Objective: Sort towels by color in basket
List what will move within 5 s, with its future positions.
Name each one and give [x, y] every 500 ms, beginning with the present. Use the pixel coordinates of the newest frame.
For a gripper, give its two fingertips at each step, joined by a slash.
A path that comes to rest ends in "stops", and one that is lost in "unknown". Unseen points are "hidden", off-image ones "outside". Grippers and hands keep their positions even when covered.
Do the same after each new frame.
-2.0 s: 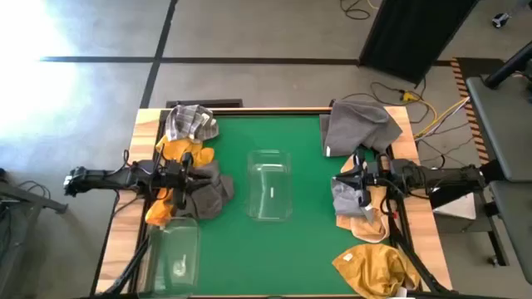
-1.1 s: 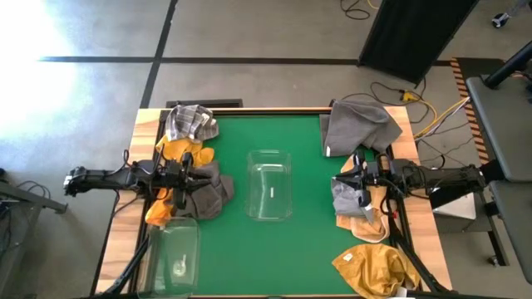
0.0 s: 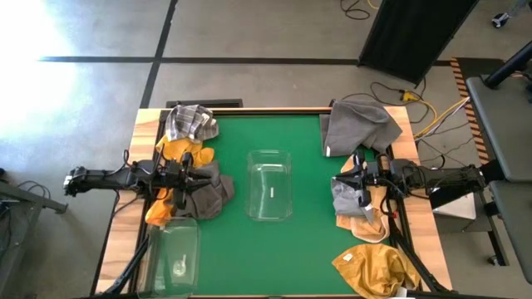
dark gray towel: [204, 190] [204, 190] [204, 190] [204, 190] [204, 190] [205, 190] [213, 188] [221, 186] [235, 179] [258, 162] [282, 151]
robot's left gripper: [211, 179]/[211, 183] [211, 179]/[211, 183] [211, 178]/[210, 182] [205, 171]/[204, 175] [203, 175]/[205, 180] [206, 182]/[211, 191] [209, 195]/[211, 205] [217, 200]/[217, 201] [235, 175]/[235, 177] [253, 147]/[253, 148] [274, 140]/[274, 141]
robot's right gripper: [335, 179]/[335, 178] [335, 179]/[335, 178] [335, 179]/[335, 178] [335, 179]/[335, 178] [335, 179]/[335, 178] [335, 179]/[335, 178] [335, 179]/[335, 178] [335, 179]/[335, 178] [335, 178]/[335, 177] [343, 167]/[343, 166] [331, 166]/[330, 158]

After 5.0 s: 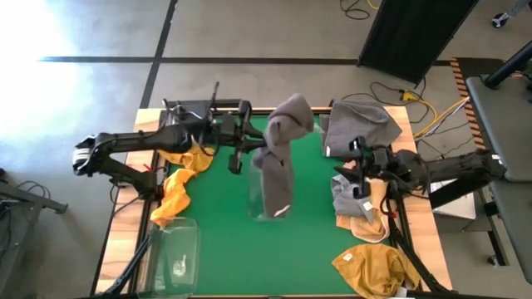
dark gray towel: [282, 151] [268, 166] [269, 185] [269, 187] stops
robot's left gripper: [274, 140]/[274, 141] [271, 156]/[271, 157] [265, 185]/[265, 189] [239, 177]/[239, 187] [231, 176]/[231, 186] [226, 167]/[229, 176] [222, 172]/[224, 181] [215, 161]/[219, 168] [192, 128]/[203, 133] [190, 122]/[200, 127] [193, 122]/[194, 122]
robot's right gripper: [331, 166]/[330, 158] [297, 169]/[299, 150] [279, 176]/[280, 159] [268, 190]/[269, 175] [261, 198]/[262, 183] [292, 184]/[293, 167] [276, 189]/[276, 174] [272, 198]/[271, 184] [276, 191]/[275, 172] [285, 200]/[284, 180] [285, 204]/[282, 183]

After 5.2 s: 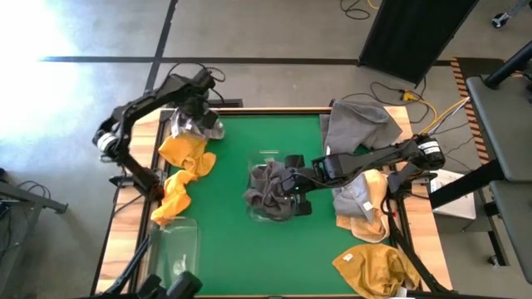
gray plaid towel: [196, 124] [226, 115] [258, 153] [265, 170] [268, 170] [267, 180] [266, 193] [265, 194] [265, 189] [265, 184] [266, 181]
robot's left gripper: [197, 117]/[197, 117] [222, 104]/[222, 104] [259, 154]/[259, 154] [273, 177]/[273, 177] [264, 165]/[265, 171] [236, 175]/[237, 185] [232, 186]/[232, 196] [227, 190]/[227, 201] [224, 186]/[225, 196] [225, 185]/[226, 195] [226, 201]/[227, 211]
robot's right gripper: [285, 199]/[282, 178] [265, 178]/[267, 154] [265, 157]/[273, 133] [270, 168]/[272, 155] [287, 163]/[287, 163] [303, 146]/[303, 146] [285, 177]/[285, 177] [267, 167]/[267, 167] [273, 163]/[273, 153] [273, 191]/[268, 175] [264, 181]/[264, 169]

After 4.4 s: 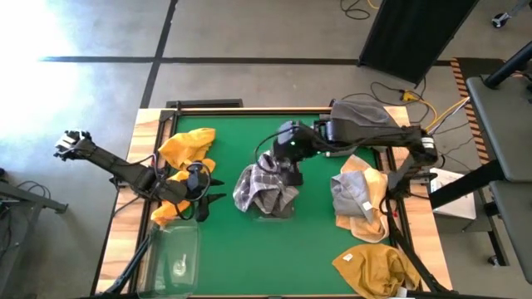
gray plaid towel: [264, 184] [266, 182] [267, 179] [269, 177] [270, 176] [271, 174] [272, 173] stops
robot's left gripper: [224, 185]/[226, 194] [227, 198]/[228, 208] [225, 203]/[225, 214] [232, 199]/[234, 208] [238, 191]/[241, 199] [253, 183]/[255, 191] [265, 174]/[266, 182] [274, 172]/[275, 180] [253, 170]/[254, 181] [242, 183]/[241, 195] [244, 186]/[242, 198]
robot's right gripper: [273, 174]/[271, 158] [264, 187]/[262, 174] [266, 180]/[266, 167] [283, 172]/[284, 156] [279, 183]/[280, 169] [274, 184]/[274, 169] [275, 172]/[277, 153] [275, 172]/[278, 159] [275, 176]/[277, 165] [296, 171]/[298, 152] [339, 205]/[343, 187]

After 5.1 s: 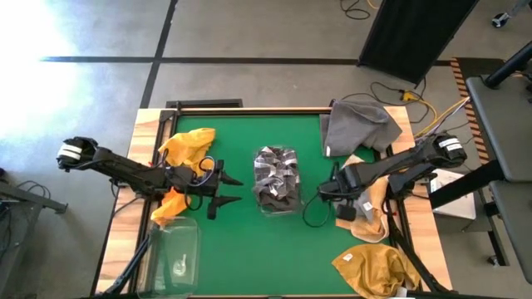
light gray cloth: [352, 196] [336, 197] [320, 199] [284, 182] [282, 192] [284, 193] [283, 194] [281, 196] stops
robot's right gripper: [345, 210]/[349, 191] [339, 210]/[343, 198] [315, 196]/[315, 196] [292, 186]/[292, 186] [272, 208]/[272, 208] [281, 210]/[277, 203] [294, 201]/[285, 195] [283, 197]/[282, 197] [281, 210]/[281, 210] [279, 203]/[273, 199] [271, 214]/[269, 211]

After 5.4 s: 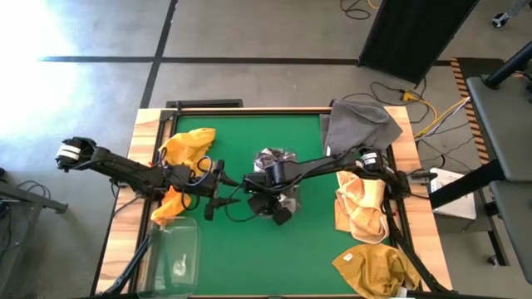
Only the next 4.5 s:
dark gray towel: [275, 190] [275, 191] [262, 192] [262, 193] [263, 193] [263, 193] [263, 193] [266, 193] [276, 193] [276, 193]
light gray cloth: [277, 197] [275, 199] [260, 201] [260, 201] [261, 202] [261, 202] [261, 202] [265, 202] [276, 203] [276, 203]
large gray towel: [357, 128] [357, 128] [357, 128] [357, 128] [357, 128] [357, 128] [357, 128] [341, 131] [291, 140] [288, 125]
clear plastic container: [275, 184] [275, 184] [263, 186] [264, 186] [264, 186] [264, 186] [265, 186] [267, 186] [276, 187] [276, 187]
robot's left gripper: [243, 188]/[241, 200] [243, 188]/[241, 200] [243, 188]/[240, 200] [240, 193]/[238, 205] [238, 196]/[237, 206] [240, 190]/[239, 201] [231, 180]/[234, 190] [246, 184]/[248, 194] [239, 185]/[242, 194] [242, 153]/[247, 164]
robot's right gripper: [264, 212]/[261, 207] [286, 203]/[280, 194] [261, 209]/[257, 200] [277, 200]/[273, 190] [322, 162]/[324, 151] [333, 155]/[337, 146] [335, 148]/[336, 147] [319, 135]/[319, 135] [308, 113]/[308, 113] [310, 101]/[310, 101]

